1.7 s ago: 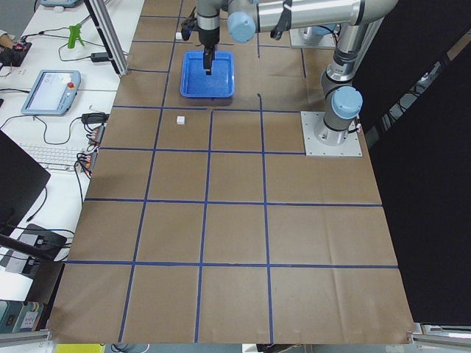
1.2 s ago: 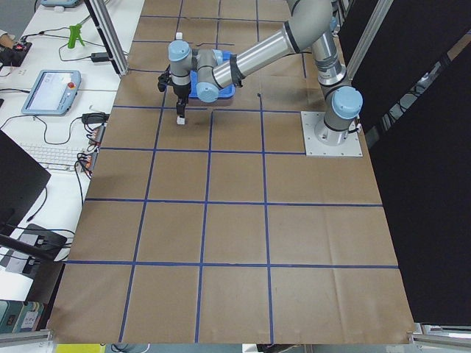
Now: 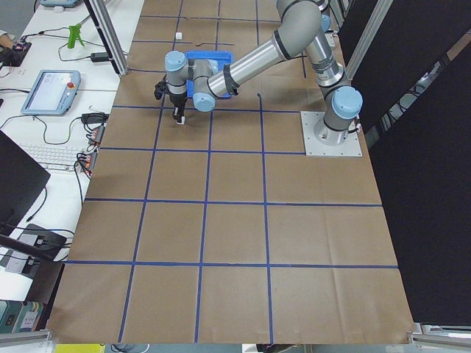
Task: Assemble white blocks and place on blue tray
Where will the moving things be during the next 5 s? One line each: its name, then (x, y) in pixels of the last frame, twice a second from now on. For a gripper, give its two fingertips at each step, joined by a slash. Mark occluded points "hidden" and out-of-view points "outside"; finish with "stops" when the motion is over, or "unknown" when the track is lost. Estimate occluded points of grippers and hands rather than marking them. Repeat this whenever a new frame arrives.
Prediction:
small white block: (181, 120) (183, 110) (203, 82) (211, 74) stops
small white block: (179, 35) (179, 35) (179, 35) (179, 35) (179, 35) (179, 35) (179, 35) (179, 35) (183, 32) (187, 29) (197, 44)
robot's left gripper: (180, 122)/(182, 116) (183, 109)/(186, 105) (201, 75)/(207, 73) (209, 72)/(216, 71) (209, 76)/(215, 76) (208, 77)/(218, 77) (211, 59)/(229, 57) (232, 49)/(250, 40) (236, 53)/(243, 39) (232, 52)/(233, 38) (227, 51)/(228, 37)
robot's right gripper: outside (192, 0)/(176, 0) (189, 18)/(174, 18) (191, 30)/(176, 30) (191, 33)/(176, 33) (190, 34)/(176, 34) (186, 36)/(178, 36) (183, 36)/(178, 35) (181, 30)/(175, 29) (191, 29)/(185, 28) (204, 42)/(198, 42)

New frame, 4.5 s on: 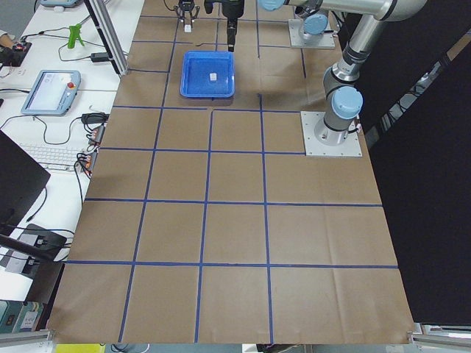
small white block: (188, 29) (198, 46) (205, 61) (209, 71) (210, 71) (212, 72) stops
robot's right gripper: (192, 29)/(186, 29) (205, 44)/(198, 44) (211, 64)/(205, 63) (213, 72)/(207, 71) (213, 71)/(207, 71) (216, 73)/(210, 72) stops

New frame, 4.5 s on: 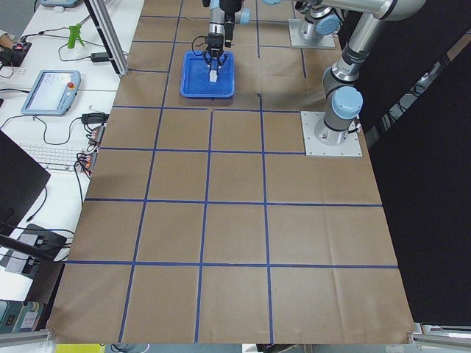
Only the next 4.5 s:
robot's right gripper: (218, 74)/(212, 74) (218, 74)/(212, 74) (218, 75)/(212, 74) (220, 74)/(210, 73) (217, 70)/(201, 67) (209, 53)/(193, 49) (209, 29)/(197, 23) (218, 7)/outside outside outside

